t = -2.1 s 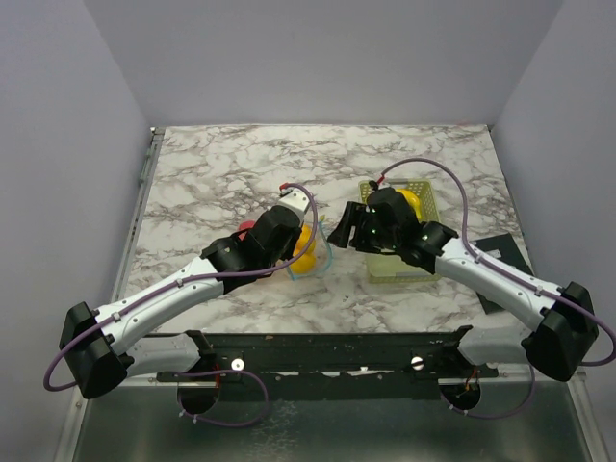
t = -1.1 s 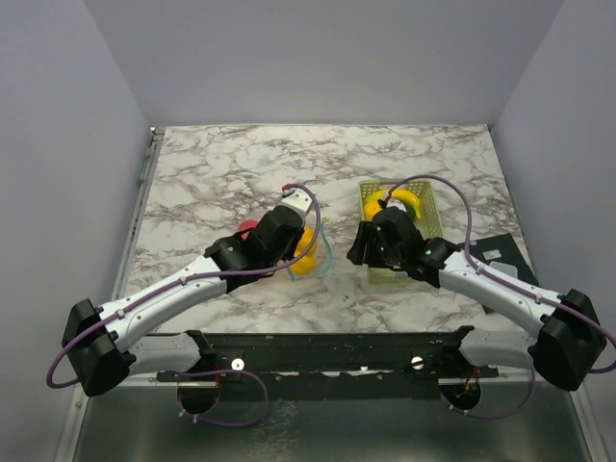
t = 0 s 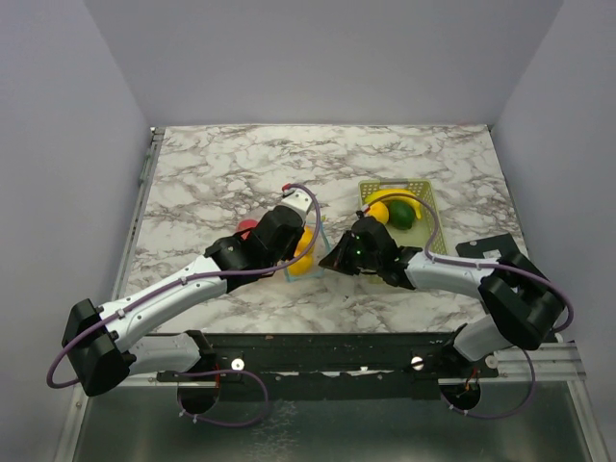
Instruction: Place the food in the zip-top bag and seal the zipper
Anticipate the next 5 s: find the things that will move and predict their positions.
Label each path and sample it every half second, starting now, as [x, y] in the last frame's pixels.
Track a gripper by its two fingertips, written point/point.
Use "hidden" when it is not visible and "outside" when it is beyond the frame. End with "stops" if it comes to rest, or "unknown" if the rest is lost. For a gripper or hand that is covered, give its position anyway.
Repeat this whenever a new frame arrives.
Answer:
clear zip-top bag: [286, 246] [295, 241] [305, 242] [305, 246] [302, 237] [298, 241] [295, 245] [295, 246] [291, 253] stops
red apple: [248, 230] [268, 234] [285, 237] hidden [284, 236] [281, 240] [277, 244] [275, 243] [271, 244] stops
orange: hidden hidden [306, 241] [312, 245] [310, 238] [305, 244] [299, 249] [298, 249] [295, 255] stops
robot's left gripper: [292, 236]/[292, 236] [286, 227]/[286, 227] [274, 231]/[274, 231] [280, 225]/[280, 225] [275, 247]/[275, 247] [269, 213]/[269, 213] [269, 232]/[269, 232] [268, 233]/[268, 233] stops
robot's right gripper: [321, 264]/[321, 264] [324, 238]/[324, 238] [329, 228]/[329, 228] [334, 229]/[334, 229] [332, 248]/[332, 248] [328, 226]/[328, 226] [325, 238]/[333, 239] [348, 215]/[370, 216] [370, 197]/[391, 204] [391, 181]/[403, 195] [399, 188]/[405, 201]

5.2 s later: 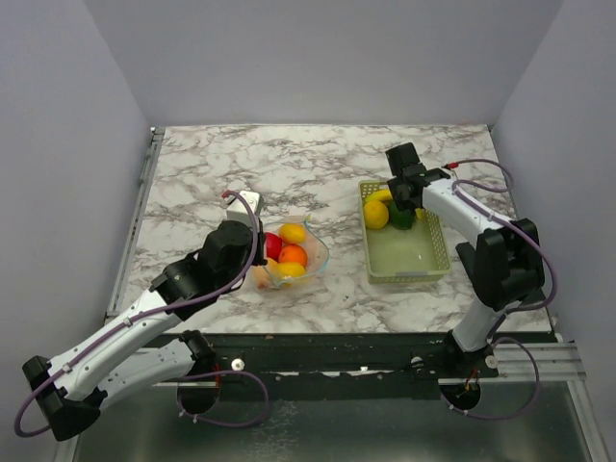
yellow banana bunch: [396, 200] [396, 200] [397, 201] [398, 203] [390, 196] [379, 187] [353, 201] [320, 232] [305, 254] [294, 264] [290, 258]
round yellow lemon: [376, 214] [376, 215] [377, 221] [379, 225] [380, 226] [380, 226] [380, 226] [380, 226] hidden hidden hidden
robot's right gripper: [397, 189]/[401, 200] [401, 189]/[404, 200] [400, 191]/[402, 202] [404, 195]/[405, 202] [414, 178]/[416, 185] [393, 167]/[398, 173] [354, 189]/[359, 191] [314, 234]/[319, 232] [298, 256]/[302, 255] [288, 253]/[293, 254] [288, 235]/[293, 239]

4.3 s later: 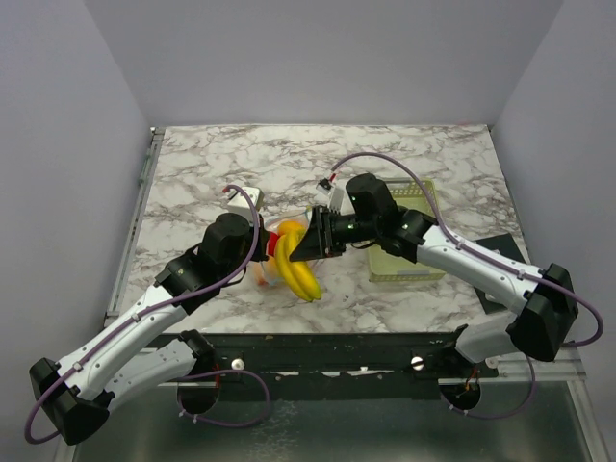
clear zip-top bag: [287, 250] [287, 250] [287, 250] [288, 250] [286, 250] [286, 250] [286, 248] [287, 246] [287, 246] [294, 246] [310, 247]
yellow banana bunch: [295, 267] [291, 261] [287, 255] [283, 249] [279, 251] [278, 252] [276, 250] [275, 250] [275, 250] [281, 249] [300, 242]
red apple: [269, 244] hidden hidden hidden hidden hidden hidden hidden hidden hidden [309, 248]
orange: hidden hidden hidden [295, 253] [292, 251] [290, 251] [289, 249] [289, 249] [289, 249] [297, 248] [326, 250]
robot's right gripper: [293, 259]/[297, 259] [287, 243]/[292, 246] [291, 229]/[296, 234] [283, 233]/[289, 236] [270, 240]/[276, 241] [266, 245]/[285, 246] [280, 236]/[302, 236] [311, 229]/[332, 230] [317, 243]/[332, 243] [324, 235]/[324, 235] [335, 235]/[335, 235]

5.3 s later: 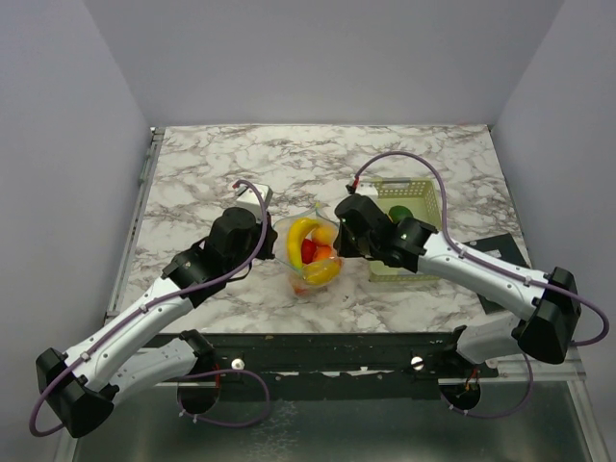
dark green avocado: [401, 218] hidden hidden [401, 218] [402, 218] [402, 219] [403, 219] [405, 218] [408, 208] [400, 197] [371, 200]
robot's right gripper: [337, 244]/[337, 244] [335, 229]/[352, 229] [368, 218]/[390, 221] [396, 207]/[420, 211] [397, 211]/[420, 216] [398, 212]/[421, 218] [395, 217]/[418, 224] [397, 216]/[419, 222] [405, 212]/[418, 216] [401, 197]/[416, 201] [369, 201]/[384, 199]

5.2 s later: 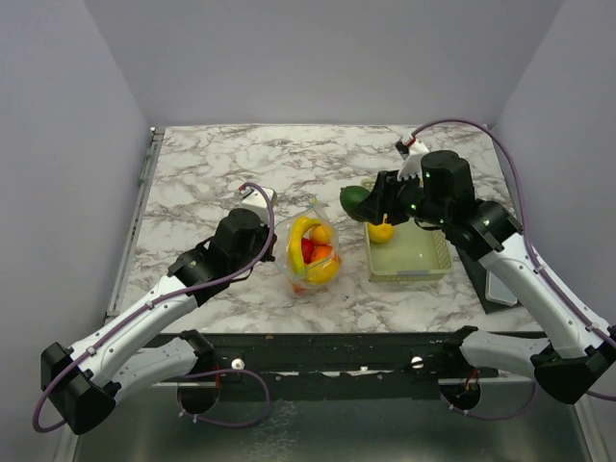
dark green avocado: [359, 203] [334, 218] [310, 233] hidden hidden [315, 245] stops
robot's right gripper: [356, 209]/[370, 206] [314, 235]/[328, 228] [308, 240]/[324, 233] [315, 247]/[331, 240] [309, 246]/[335, 235] [327, 222]/[352, 217] [363, 214]/[390, 212] [389, 214]/[417, 217] [384, 214]/[413, 221] [377, 217]/[406, 224] [372, 221]/[400, 229]

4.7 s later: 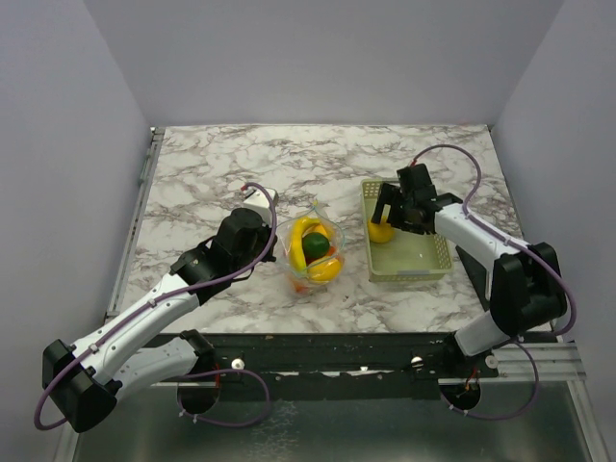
round yellow lemon: [381, 228] [382, 230] [386, 225] [388, 212] [350, 212] [318, 233] [310, 244] [308, 246] [310, 248] [313, 249] [314, 255]
robot's left gripper: [276, 237]/[276, 237] [276, 237]/[276, 237] [276, 237]/[276, 237] [276, 237]/[276, 237] [276, 237]/[276, 237] [277, 237]/[277, 237] [277, 238]/[278, 238] [280, 239]/[280, 239] [280, 239]/[280, 239] [283, 240]/[284, 240] [290, 231]/[290, 231]
robot's right gripper: [375, 220]/[403, 227] [372, 223]/[398, 231] [380, 222]/[398, 228] [383, 207]/[402, 213] [344, 209]/[363, 207] [301, 235]/[322, 227] [308, 246]/[329, 238] [304, 247]/[331, 237] [302, 242]/[334, 232] [324, 234]/[353, 228] [332, 231]/[357, 226]

